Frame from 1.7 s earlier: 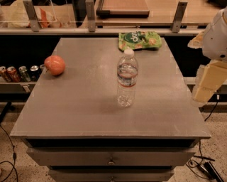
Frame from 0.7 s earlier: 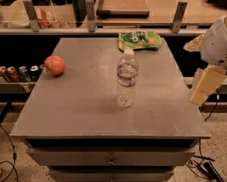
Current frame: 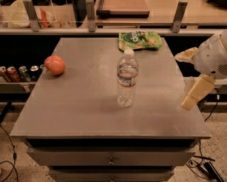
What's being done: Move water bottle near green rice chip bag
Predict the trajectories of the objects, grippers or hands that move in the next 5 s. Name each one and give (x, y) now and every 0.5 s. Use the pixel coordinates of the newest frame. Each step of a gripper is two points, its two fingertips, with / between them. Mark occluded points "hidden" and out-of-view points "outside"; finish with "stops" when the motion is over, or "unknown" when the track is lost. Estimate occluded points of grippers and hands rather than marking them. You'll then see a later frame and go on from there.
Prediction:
white robot gripper with yellow fingers: (182, 110)/(175, 58) (172, 110)/(165, 61) (164, 110)/(159, 62) (157, 109)/(154, 63) (150, 108)/(149, 63) (142, 106)/(142, 60) (135, 103)/(134, 58) (128, 99)/(131, 58) (123, 91)/(127, 63) (121, 85)/(126, 65) (122, 80)/(128, 61)

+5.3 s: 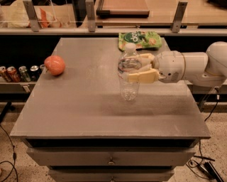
clear plastic water bottle: (129, 73) (133, 64) (132, 58) (133, 46) (137, 35) (142, 30) (147, 29) (148, 31) (149, 33) stops
white robot gripper with yellow fingers: (124, 77)/(129, 59) (126, 69)/(132, 51) (126, 64)/(132, 45) (124, 50)/(132, 34) (129, 37)/(137, 25) (134, 31)/(142, 21) (139, 28)/(148, 21) (140, 30)/(149, 23) (142, 32)/(150, 26) stops

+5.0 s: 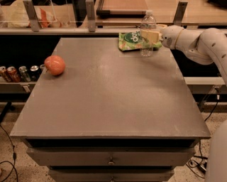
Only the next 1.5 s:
white robot gripper with yellow fingers: (140, 33)/(149, 26) (139, 33)/(150, 26) (138, 37)/(155, 23) (137, 40)/(159, 22)

